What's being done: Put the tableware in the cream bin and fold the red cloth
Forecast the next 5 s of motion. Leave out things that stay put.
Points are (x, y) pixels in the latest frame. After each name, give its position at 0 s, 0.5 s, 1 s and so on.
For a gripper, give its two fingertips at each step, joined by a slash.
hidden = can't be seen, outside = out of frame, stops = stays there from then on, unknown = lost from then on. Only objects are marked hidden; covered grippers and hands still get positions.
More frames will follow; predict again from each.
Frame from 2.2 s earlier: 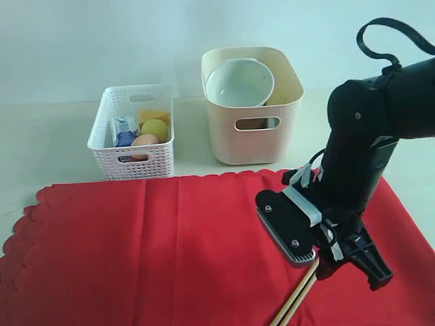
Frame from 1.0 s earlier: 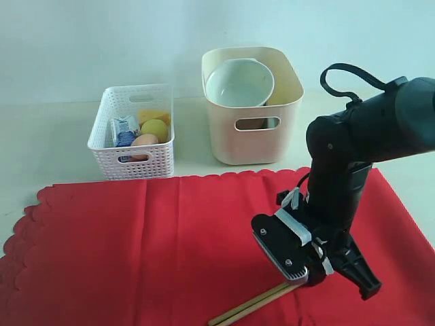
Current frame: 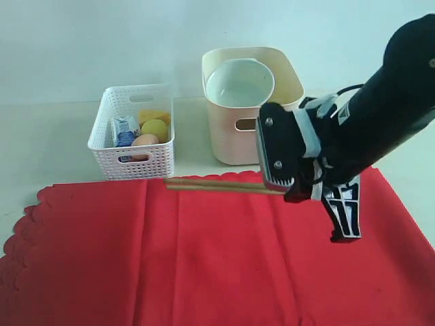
wooden chopsticks: (233, 187) (268, 101) (296, 43) (300, 32) (283, 40) (275, 56) (279, 84) (281, 91) stops
robot's right gripper: (289, 201)/(286, 189) (273, 123)/(277, 111) (299, 31)/(309, 26) (289, 38)/(298, 37) (279, 52)/(287, 51) (272, 71)/(279, 70) (272, 84)/(287, 82) (291, 49)/(306, 48) (316, 30)/(317, 30) (360, 39)/(360, 39) outside

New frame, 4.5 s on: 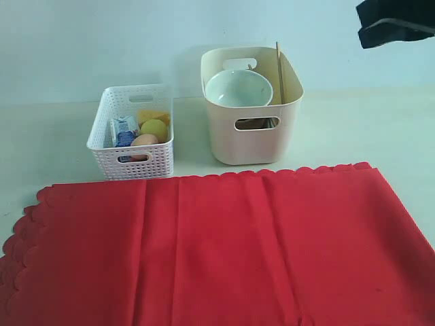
robot's left gripper: outside outside outside outside outside outside outside outside outside outside outside/(13, 281)
robot's right gripper: (360, 39)/(360, 39) outside outside outside outside outside outside outside stops

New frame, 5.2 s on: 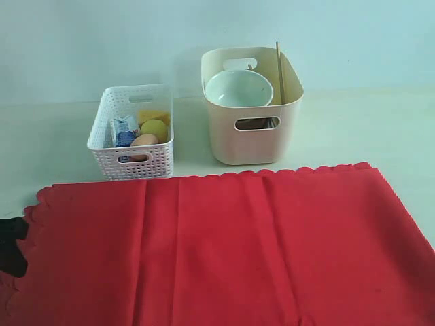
red scalloped cloth: (217, 253) (217, 253) (217, 253) (217, 253) (218, 252) (213, 248) (202, 246) (195, 241) (240, 236) (298, 232) (303, 246)
robot's left gripper: outside/(26, 272) outside/(25, 269) outside/(31, 269) (10, 277)/(46, 263) (64, 251)/(66, 250) (63, 208)/(64, 207) (30, 188)/(31, 187) (34, 164)/(36, 163) (191, 98)/(192, 97) (338, 153)/(341, 153) (359, 184)/(361, 184)
robot's right gripper: outside outside outside outside outside outside (387, 214)/(387, 214) (358, 245)/(358, 245) (355, 236)/(355, 236) (354, 236)/(354, 236) (381, 224)/(381, 224)

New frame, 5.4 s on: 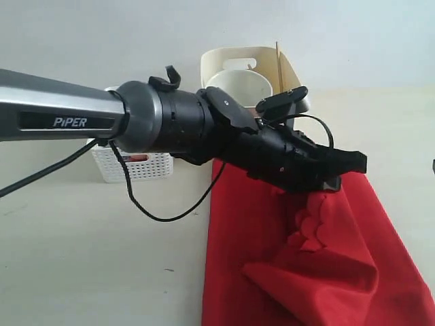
red scalloped cloth: (308, 248) (315, 243) (316, 243) (317, 243) (316, 244) (316, 244) (316, 244) (316, 244) (316, 244) (317, 245) (323, 245)
robot's left gripper: (336, 186)/(338, 186) (332, 180)/(386, 198) (232, 222)/(275, 250) (303, 293)/(354, 313) outside (246, 234)/(278, 250) (87, 104)/(122, 124) outside outside outside outside
robot's right gripper: outside outside (370, 196)/(373, 196) (365, 207)/(369, 206) (396, 205)/(400, 205) (379, 219)/(428, 215) (385, 223)/outside (385, 229)/outside (383, 243)/(434, 249) (369, 248)/(416, 254) (380, 252)/(385, 253)

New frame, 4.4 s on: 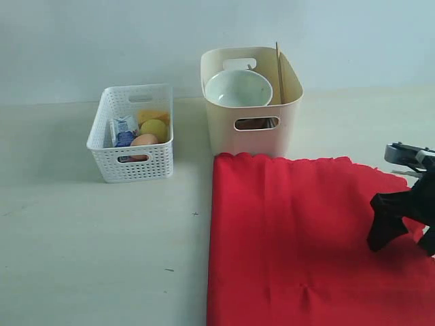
red scalloped cloth: (316, 244) (322, 245) (338, 246) (385, 244) (422, 230) (408, 213) (395, 185) (381, 157) (378, 146) stops
robot's right gripper: (371, 247)/(418, 254) (378, 252)/(388, 253) (413, 258)/(417, 258) outside outside outside outside (415, 138)/(417, 140) (420, 122)/(427, 126) outside outside

